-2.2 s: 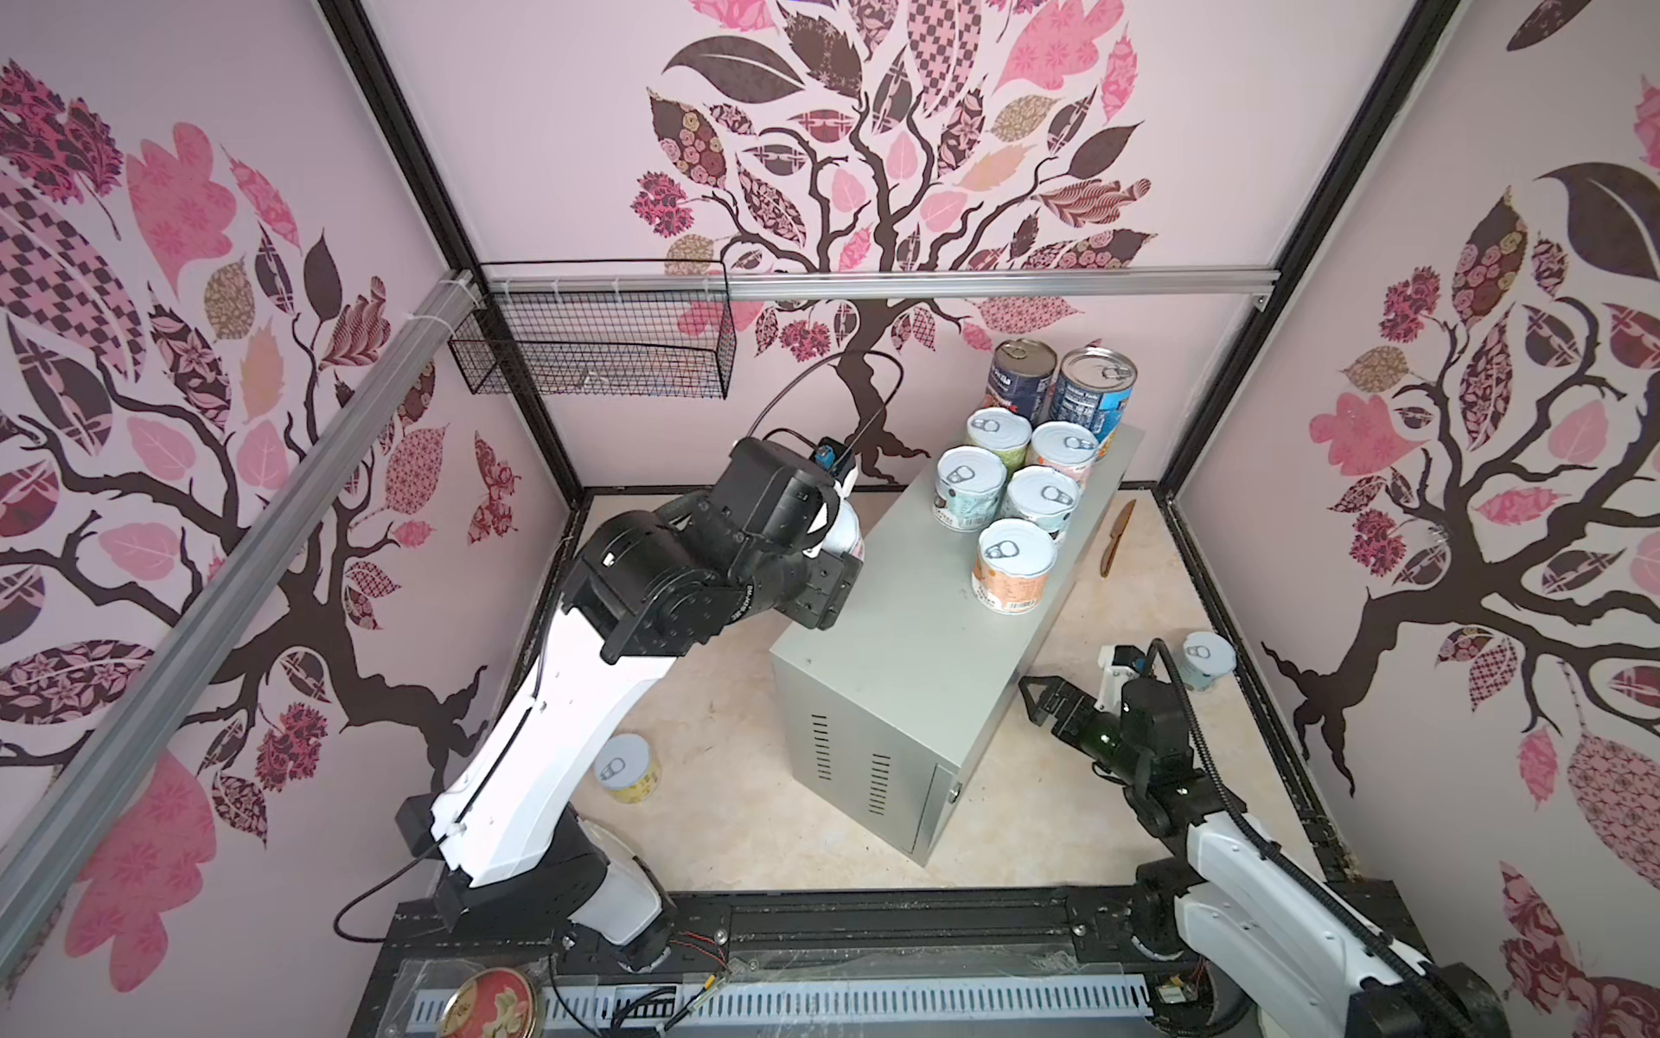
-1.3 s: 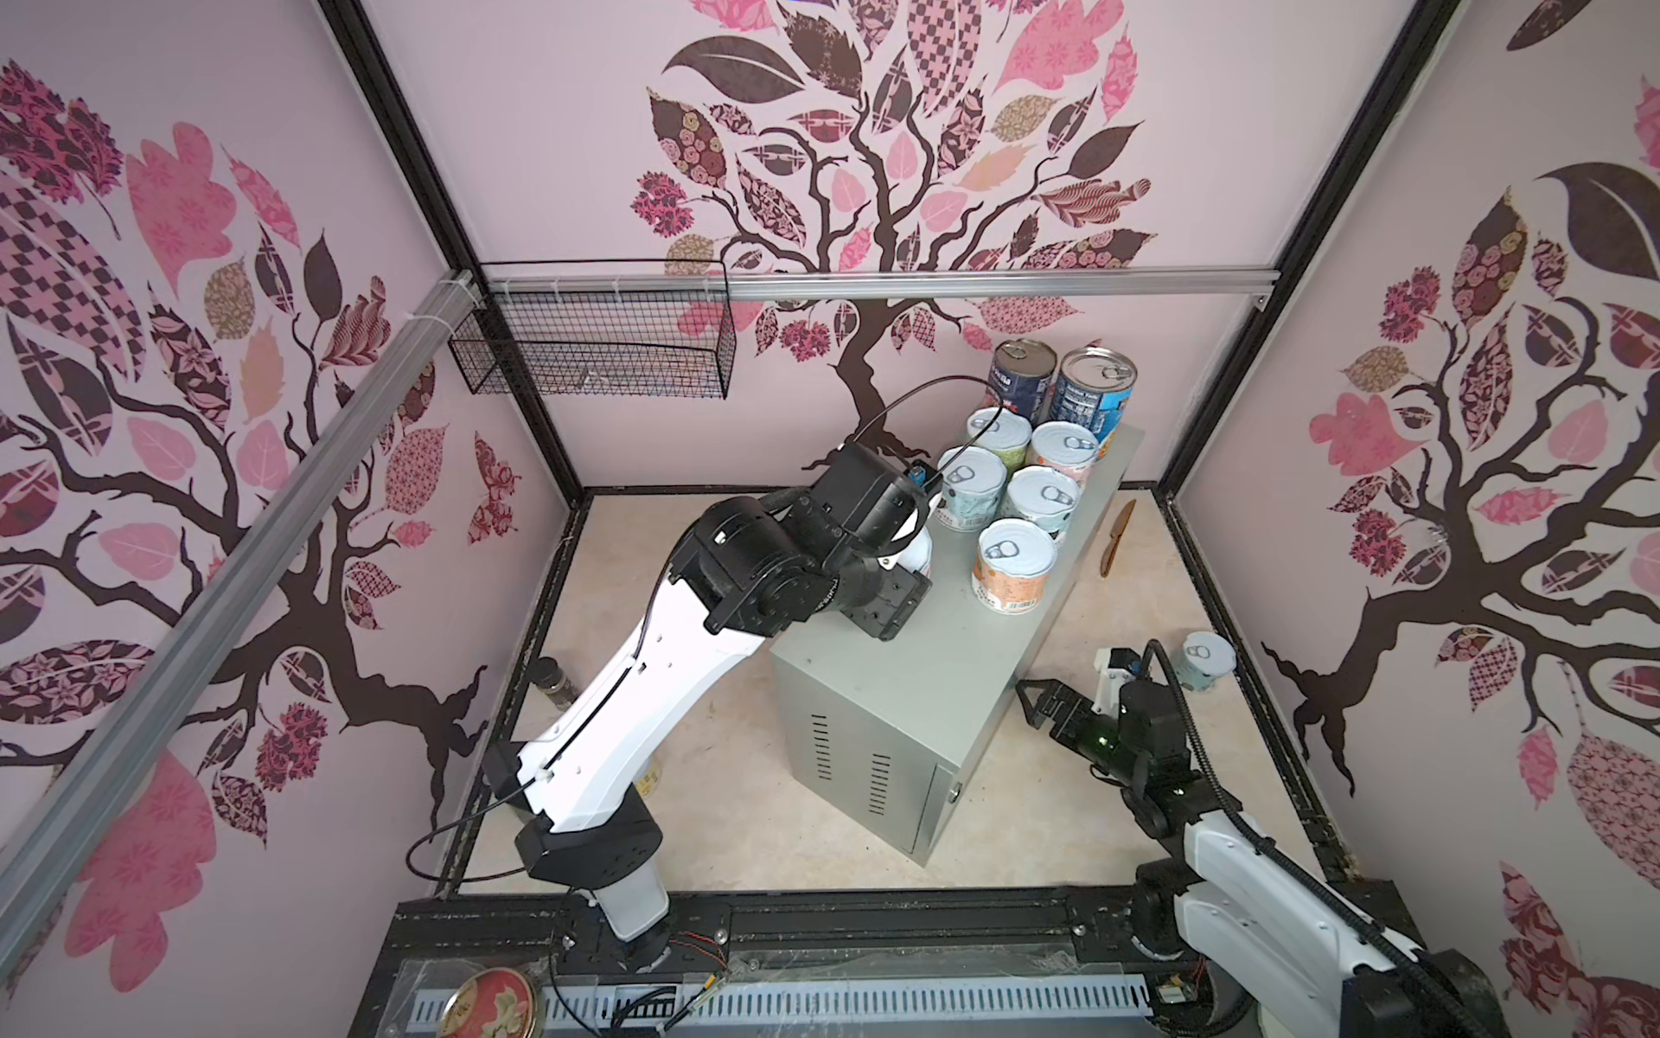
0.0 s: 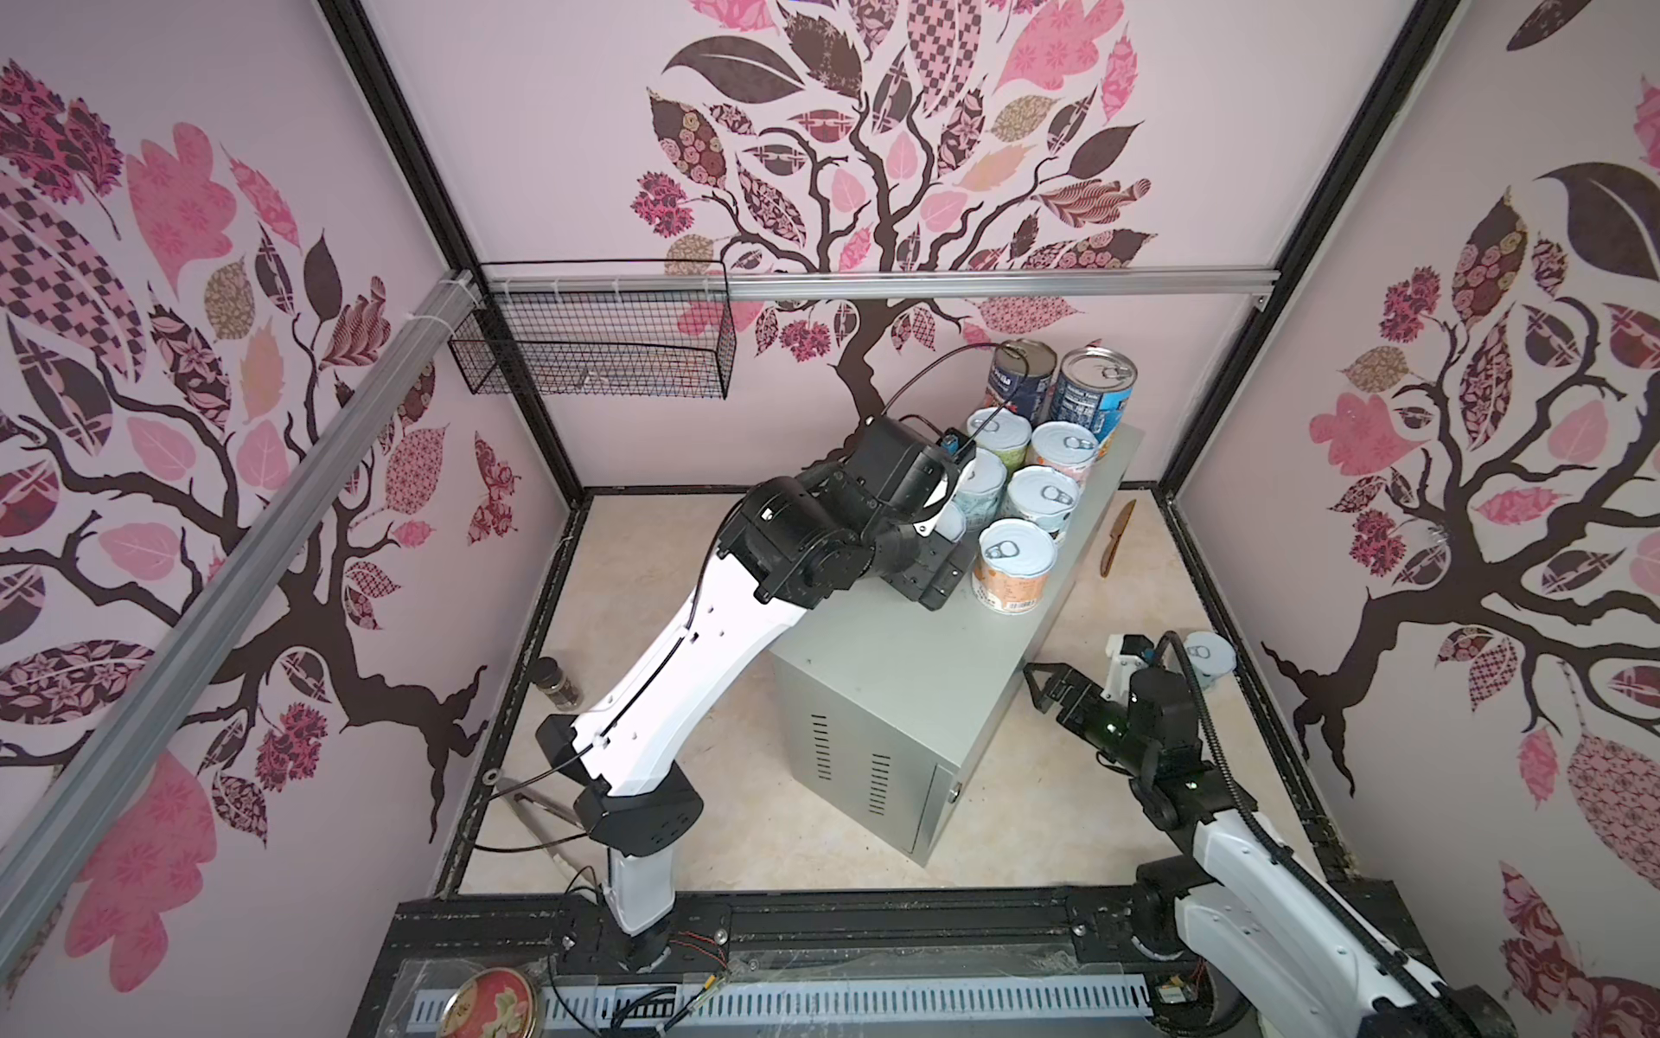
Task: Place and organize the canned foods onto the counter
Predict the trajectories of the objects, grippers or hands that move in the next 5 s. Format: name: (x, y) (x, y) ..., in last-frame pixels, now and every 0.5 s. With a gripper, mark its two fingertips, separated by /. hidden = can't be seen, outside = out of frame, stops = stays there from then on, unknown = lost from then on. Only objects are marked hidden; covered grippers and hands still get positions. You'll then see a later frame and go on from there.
robot's left gripper: (889, 514)/(951, 558) (810, 491)/(872, 532) (812, 527)/(848, 544) (833, 509)/(868, 524) (840, 508)/(875, 523) (835, 505)/(868, 517) (852, 510)/(883, 522) (860, 505)/(891, 517) (865, 503)/(896, 514) (828, 454)/(861, 460) (816, 483)/(849, 488)
robot's right gripper: (1025, 668)/(1064, 694) (1090, 623)/(1133, 656) (1144, 581)/(1207, 608) (1108, 572)/(1183, 580) (1025, 605)/(1108, 590) (1049, 591)/(1136, 578) (1038, 583)/(1126, 569) (1025, 578)/(1112, 563) (1040, 581)/(1128, 566) (1091, 559)/(1186, 555) (1092, 540)/(1179, 544)

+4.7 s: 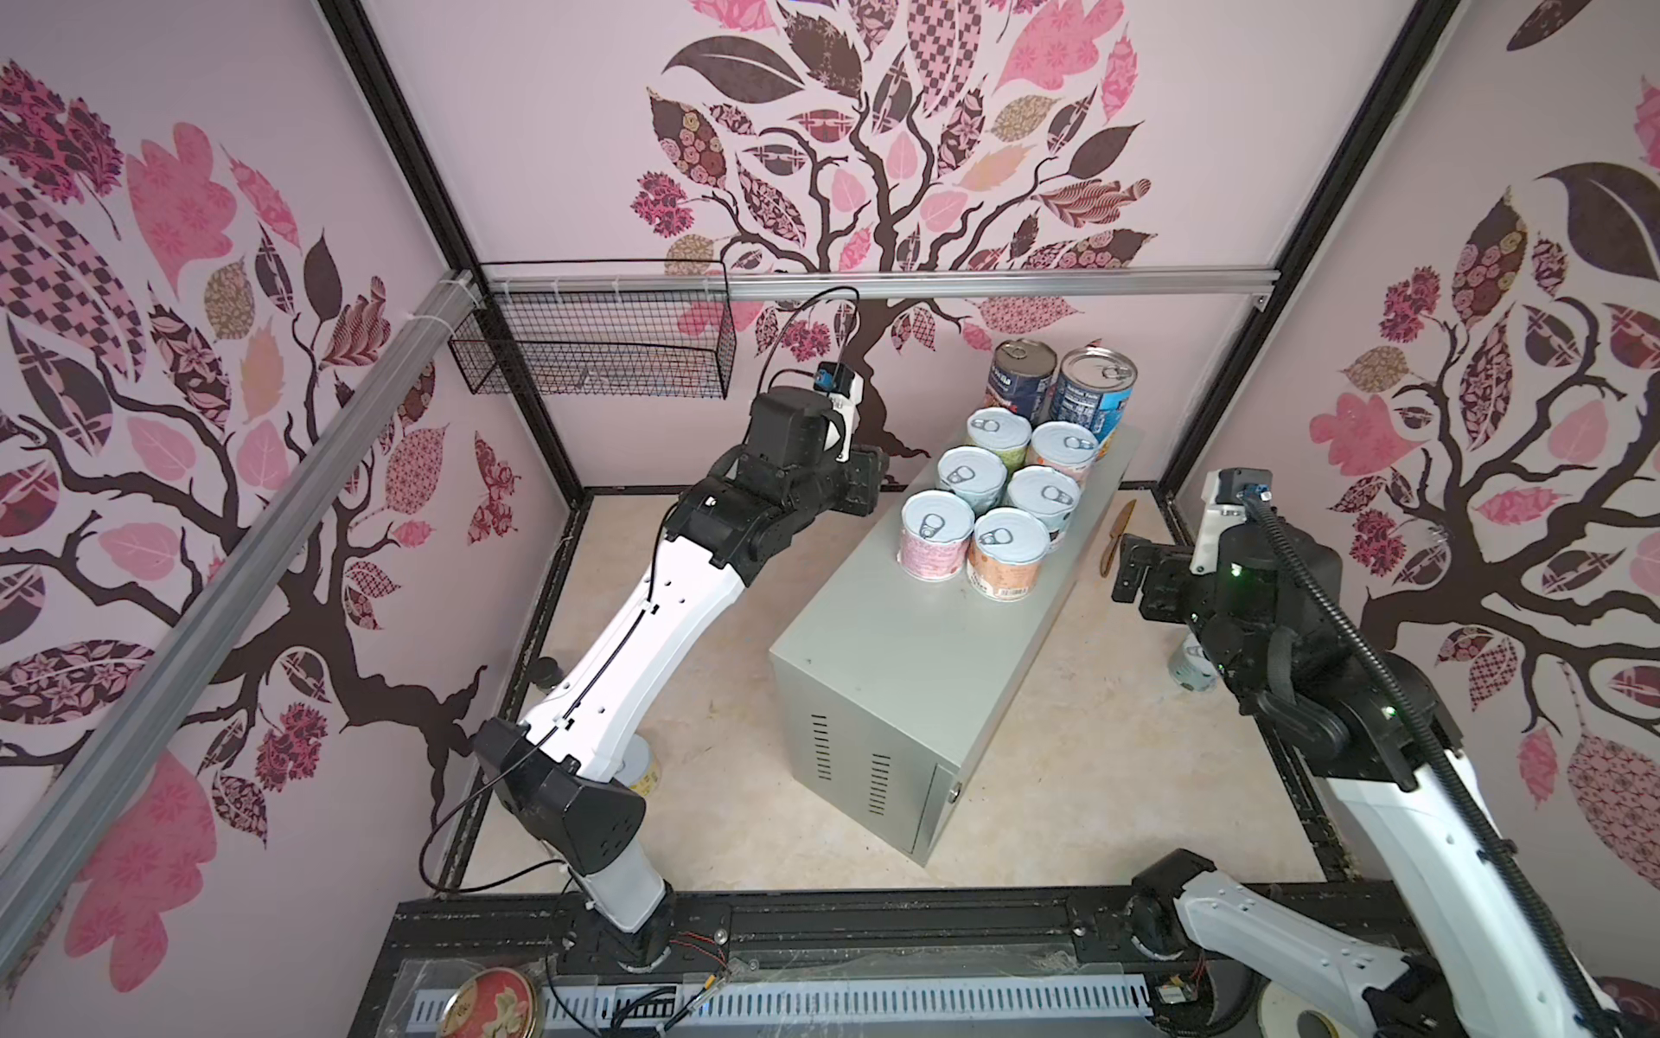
robot's left gripper: (849, 452)/(881, 458) (793, 492)/(827, 498) (847, 554)/(879, 568) (874, 552)/(904, 565) (885, 541)/(915, 554) (859, 541)/(897, 556) (758, 581)/(822, 602) (678, 633)/(751, 641) (675, 667)/(745, 670) (664, 676)/(735, 675) (659, 681)/(731, 680)
robot's right gripper: (1120, 540)/(1214, 547) (1089, 533)/(1176, 539) (1080, 539)/(1165, 544) (1074, 545)/(1156, 549) (1076, 545)/(1159, 549) (1093, 548)/(1177, 556) (1135, 590)/(1222, 614) (1152, 633)/(1223, 677) (1164, 645)/(1223, 695) (1169, 646)/(1227, 689) (1190, 631)/(1245, 675)

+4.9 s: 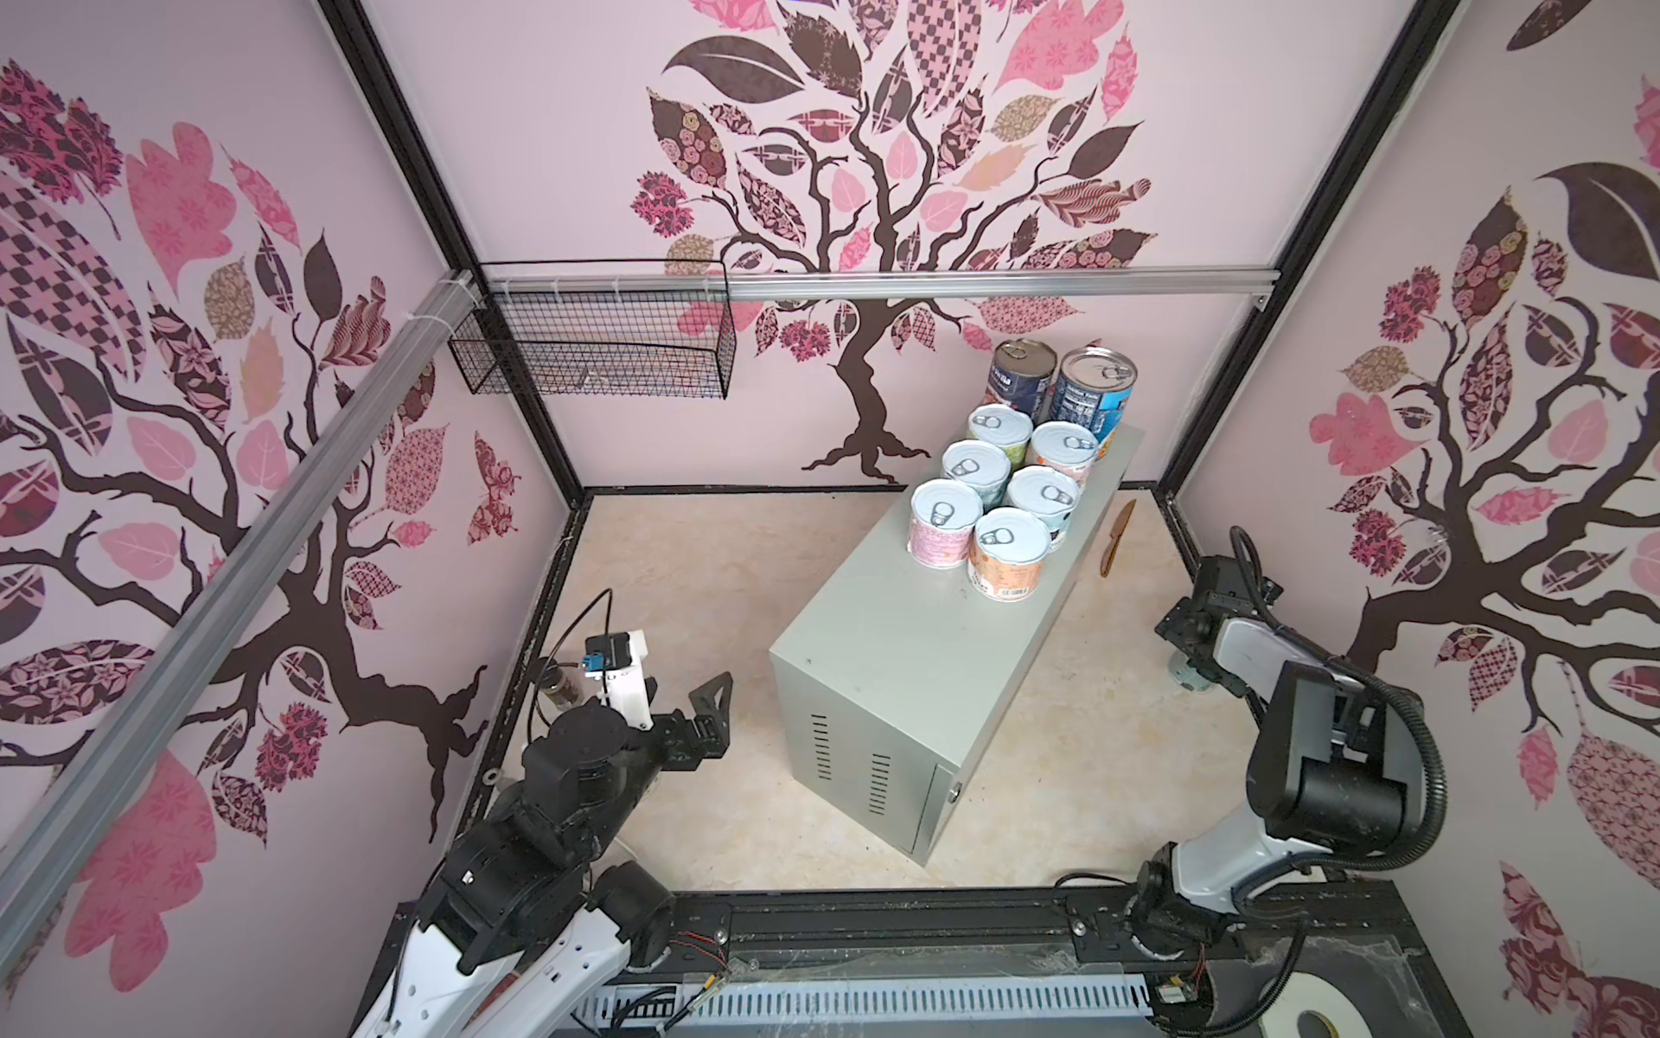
light teal can: (1203, 659) (1198, 662) (1193, 662) (1175, 667) (1133, 638) (1120, 611) (1120, 586) (1152, 573) (1147, 547) (1123, 543) (1041, 589)
robot's right gripper: (1187, 629)/(1243, 673) (1173, 631)/(1227, 672) (1173, 643)/(1220, 677) (1161, 646)/(1202, 674) (1111, 618)/(1153, 643) (1067, 605)/(1111, 625) (1090, 566)/(1137, 583) (1107, 563)/(1152, 573) (1110, 533)/(1146, 537) (1080, 525)/(1113, 526) (964, 639)/(1002, 611)

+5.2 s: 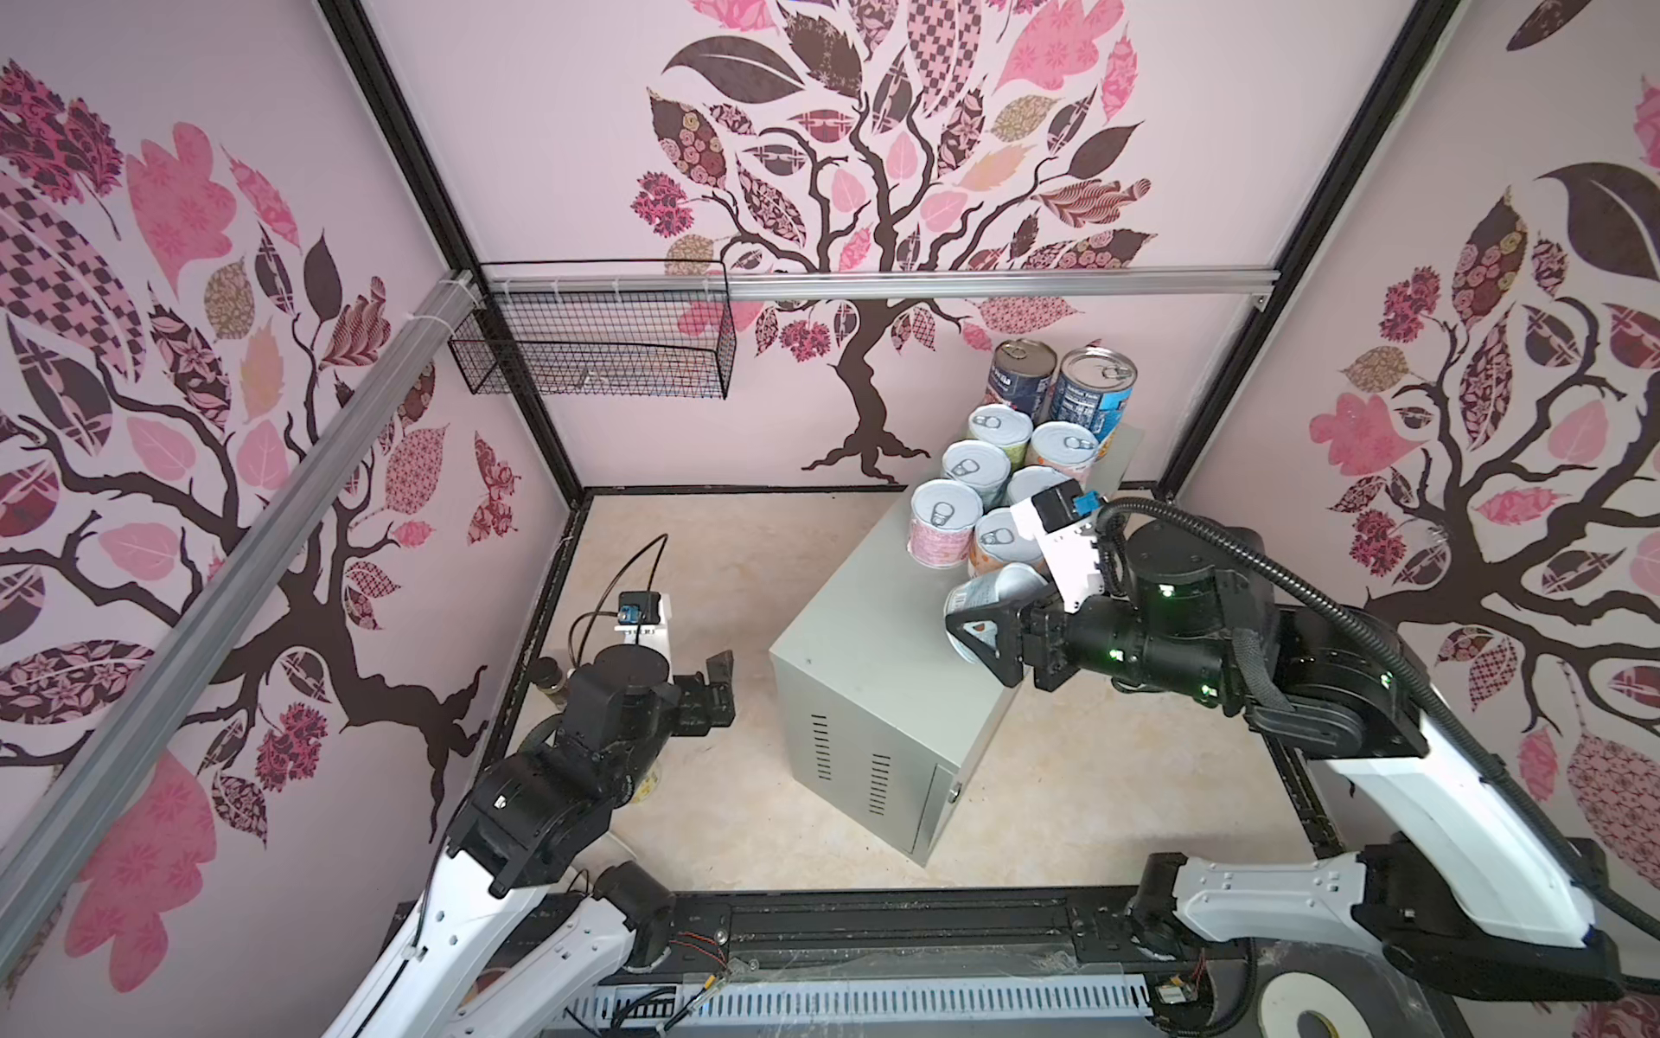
robot's left gripper: (655, 656)/(732, 657) (649, 653)/(727, 656) (649, 653)/(726, 655) (646, 652)/(724, 654) (632, 653)/(713, 657) (594, 605)/(683, 612) (600, 594)/(688, 602) (605, 614)/(690, 619) stops
robot's right gripper: (949, 622)/(994, 596) (932, 624)/(986, 592) (945, 623)/(1001, 591) (931, 621)/(994, 585) (934, 624)/(1004, 582) (956, 606)/(1028, 561) (1014, 621)/(1056, 592) (995, 651)/(1013, 637) (964, 663)/(975, 653) (956, 647)/(968, 638) (950, 651)/(972, 635)

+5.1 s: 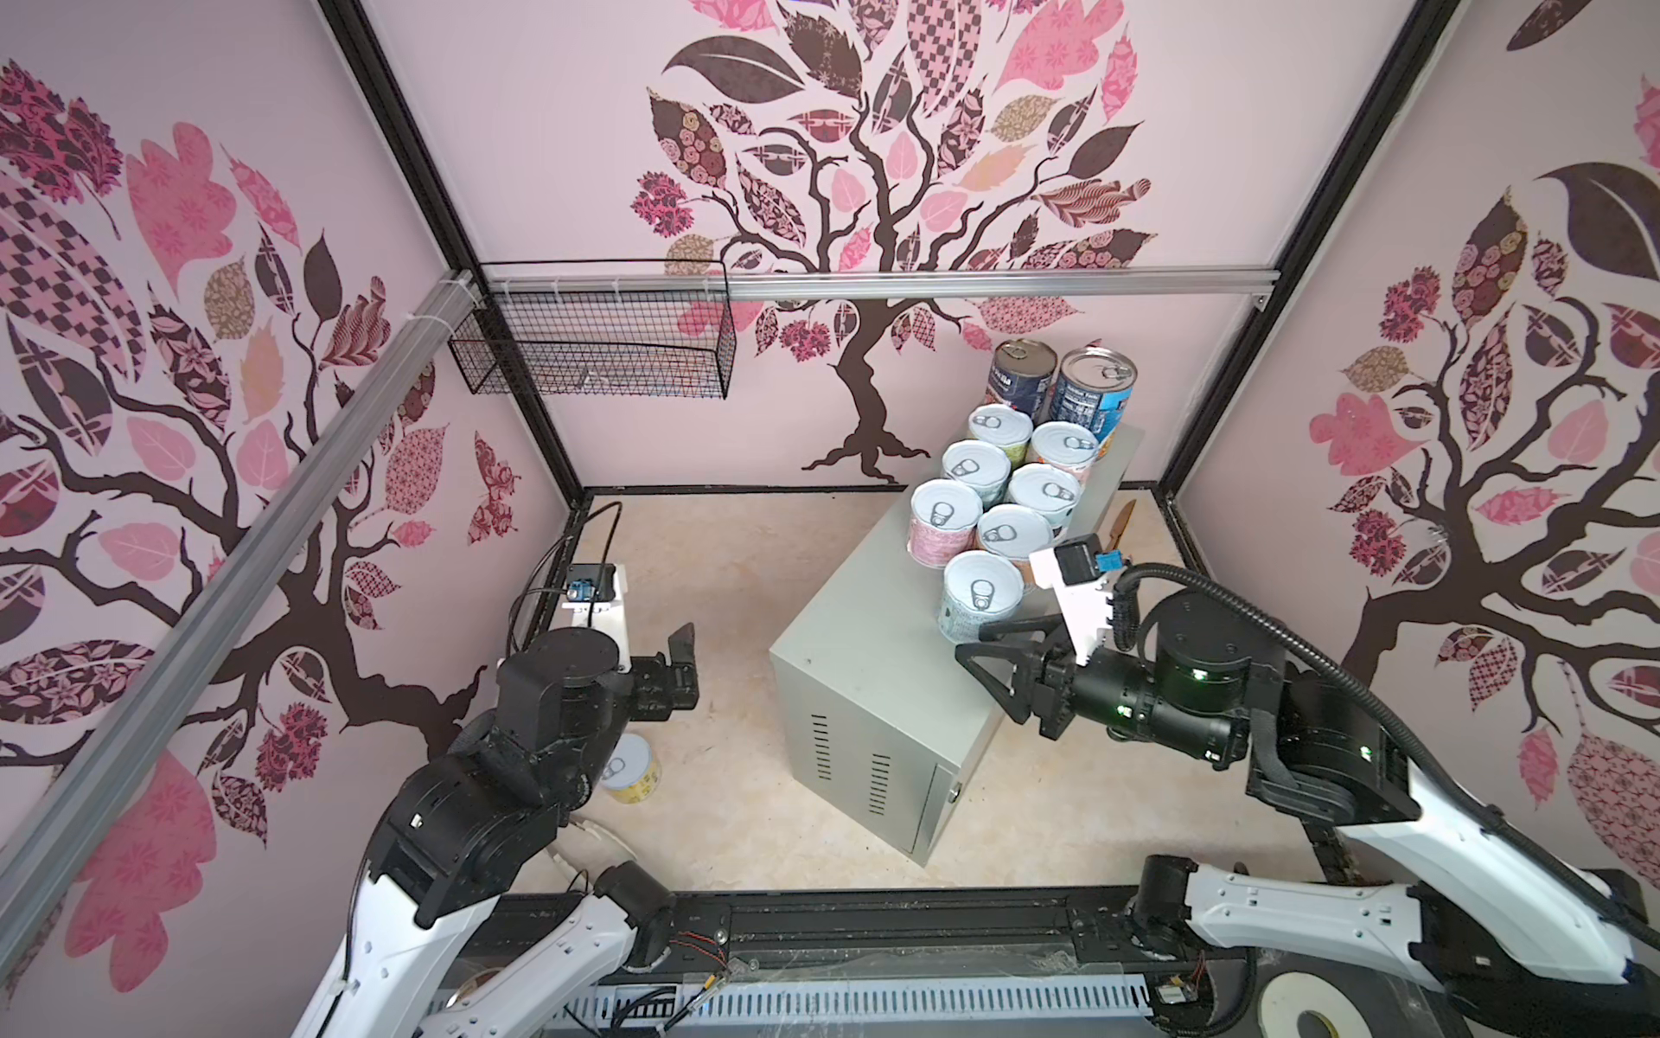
robot's left gripper: (604, 626)/(693, 629) (623, 622)/(709, 619) (639, 627)/(722, 617) (649, 631)/(729, 622) (638, 640)/(717, 626) (616, 663)/(686, 634) (596, 686)/(660, 648) (581, 735)/(641, 690) (596, 777)/(650, 726) (612, 792)/(662, 742) (626, 783)/(665, 745)
robot's right gripper: (956, 651)/(979, 633) (1067, 636)/(1111, 619) (1118, 618)/(1185, 613) (1143, 541)/(1224, 562) (1131, 605)/(1192, 645) (1117, 679)/(1170, 727) (1091, 683)/(1137, 729) (1074, 687)/(1115, 733) stops

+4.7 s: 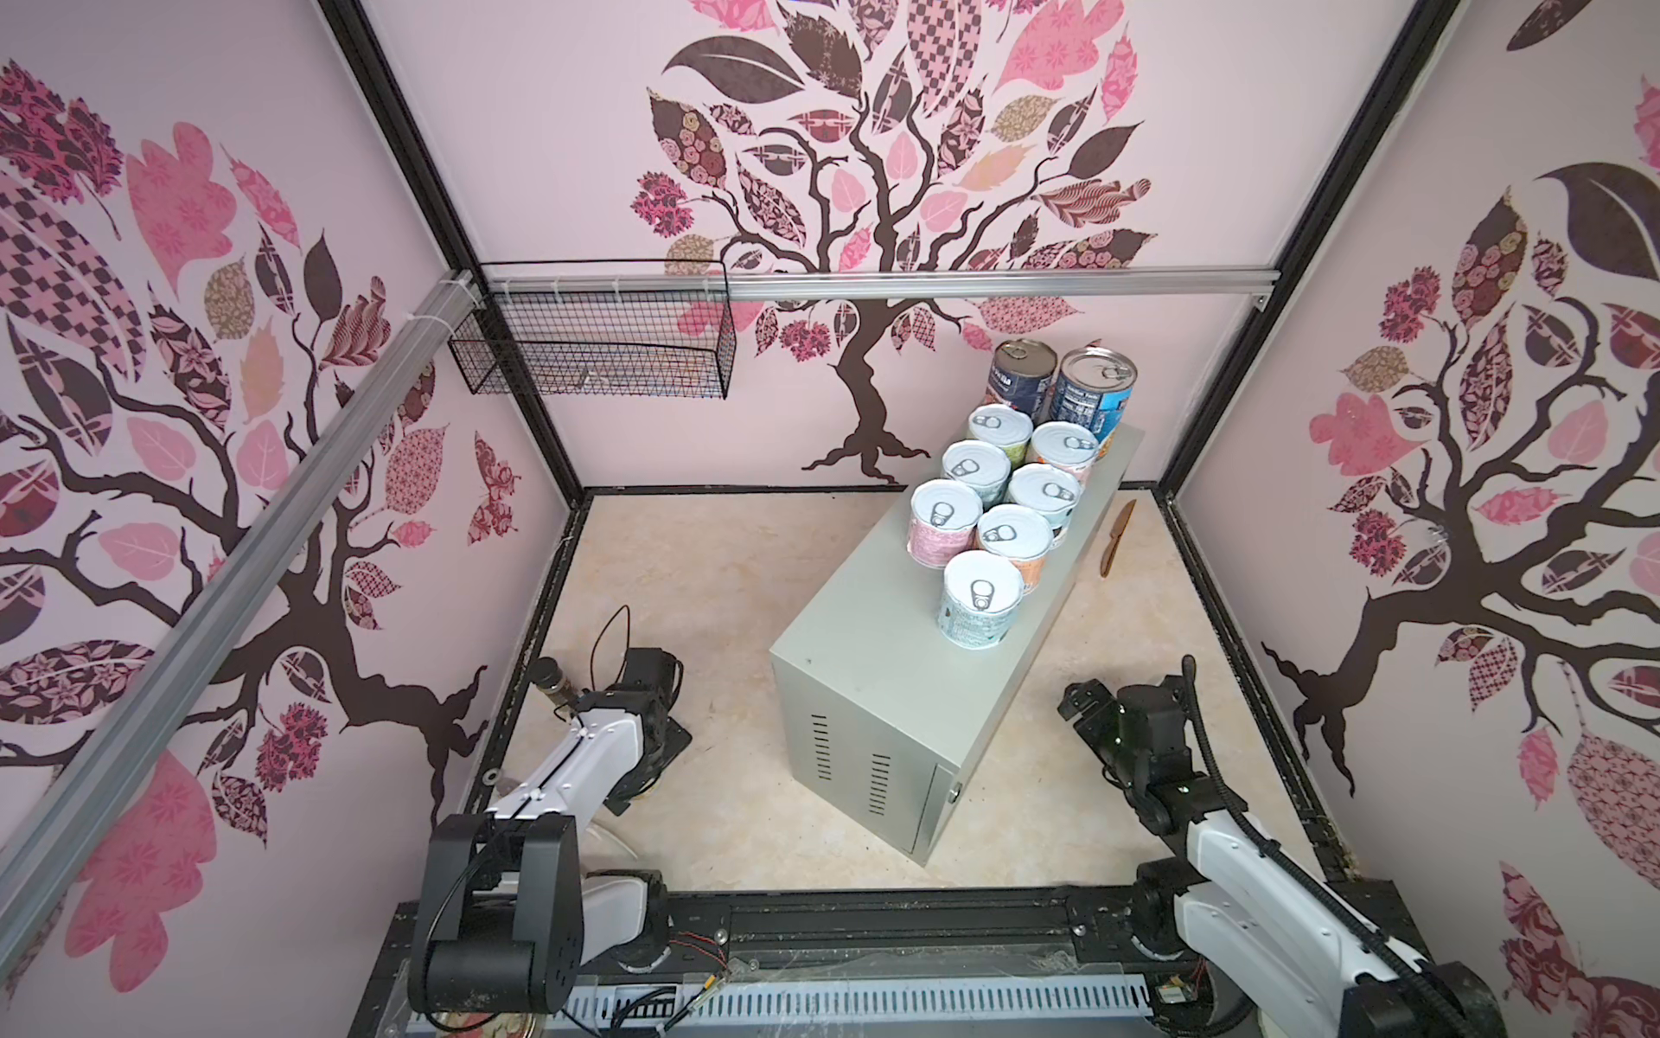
robot's left gripper: (618, 791)/(663, 747) (632, 776)/(674, 742) (624, 704)/(675, 680) (611, 665)/(669, 652) (678, 601)/(741, 611) (716, 545)/(781, 569) (788, 558)/(847, 590) (855, 558)/(911, 592) (859, 549)/(920, 587) (854, 530)/(923, 572) (782, 537)/(847, 575)
robot's right gripper: (1069, 688)/(1109, 734) (1068, 685)/(1108, 732) (1065, 681)/(1104, 726) (1062, 682)/(1100, 726) (1057, 681)/(1094, 725) (1055, 680)/(1091, 723) (1052, 684)/(1089, 726) (1051, 685)/(1088, 728) (1050, 686)/(1086, 728) (1047, 685)/(1085, 725) (1070, 653)/(1108, 691)

